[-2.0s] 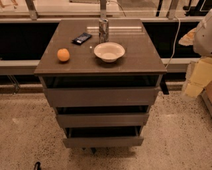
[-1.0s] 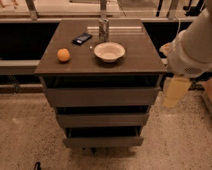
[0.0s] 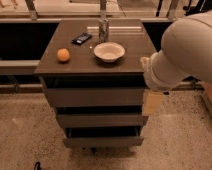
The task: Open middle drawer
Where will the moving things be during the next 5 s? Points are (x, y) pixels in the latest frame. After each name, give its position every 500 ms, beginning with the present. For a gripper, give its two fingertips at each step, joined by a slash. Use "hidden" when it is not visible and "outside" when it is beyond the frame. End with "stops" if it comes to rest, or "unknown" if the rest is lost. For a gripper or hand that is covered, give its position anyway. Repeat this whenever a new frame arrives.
robot gripper: (141, 59)/(146, 115) (133, 70)/(142, 120) (127, 87)/(137, 131) (125, 95)/(136, 139) (125, 100)/(134, 142) (121, 103)/(133, 144) (120, 111)/(132, 151) (118, 115)/(129, 153) (117, 117)/(128, 153) (119, 116)/(125, 150) (120, 113)/(123, 146)

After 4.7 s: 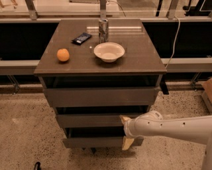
robot gripper: (120, 116)/(124, 149) (120, 112)/(123, 144) (120, 108)/(122, 139) (119, 107)/(120, 134) (117, 110)/(118, 134) (116, 111)/(118, 137) (117, 115)/(120, 142) (117, 117)/(121, 146) (118, 113)/(122, 148) (116, 111)/(120, 145) (115, 110)/(118, 144)

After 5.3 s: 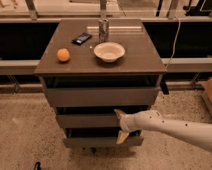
grey middle drawer: (102, 117) (102, 117) (102, 117) (102, 117) (102, 118) (102, 121) stops
robot gripper: (114, 110)/(118, 143) (114, 110)/(117, 143) (115, 111)/(118, 143) (114, 112)/(116, 138) (114, 114)/(116, 140) (114, 118)/(118, 145) (117, 117)/(121, 148) (114, 114)/(120, 148) (109, 115)/(116, 146) (105, 117)/(112, 146) (103, 122)/(110, 149)

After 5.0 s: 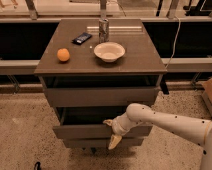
robot gripper: (103, 122)/(110, 149) (104, 122)/(111, 149) (105, 123)/(113, 151) (104, 129)/(114, 159) (104, 132)/(115, 162) (105, 130)/(116, 160) (110, 123)/(121, 154) (111, 121)/(119, 150) (110, 124)/(116, 145) (111, 127)/(113, 139) (113, 127)/(114, 130)

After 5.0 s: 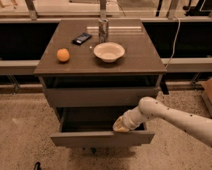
robot gripper: (113, 127)/(114, 130) (114, 124)/(114, 127) (113, 124)/(113, 126) (111, 125)/(112, 127) (111, 126)/(111, 129) (110, 128)/(111, 131) (111, 130)/(112, 133) (109, 133)/(111, 136) (108, 131)/(110, 134) (107, 129)/(108, 132) (106, 131)/(107, 134)

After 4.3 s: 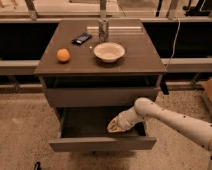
grey middle drawer: (103, 129) (103, 129) (103, 129) (103, 130) (103, 131) (103, 132) stops
robot gripper: (108, 129)/(109, 131) (106, 130)/(107, 133) (104, 132)/(106, 135) (104, 134)/(105, 137) (104, 136)/(106, 139) (106, 139)/(107, 143) (108, 141)/(110, 144) (109, 135)/(111, 138) (112, 130)/(113, 133) (112, 129)/(113, 132) (113, 129)/(114, 131)

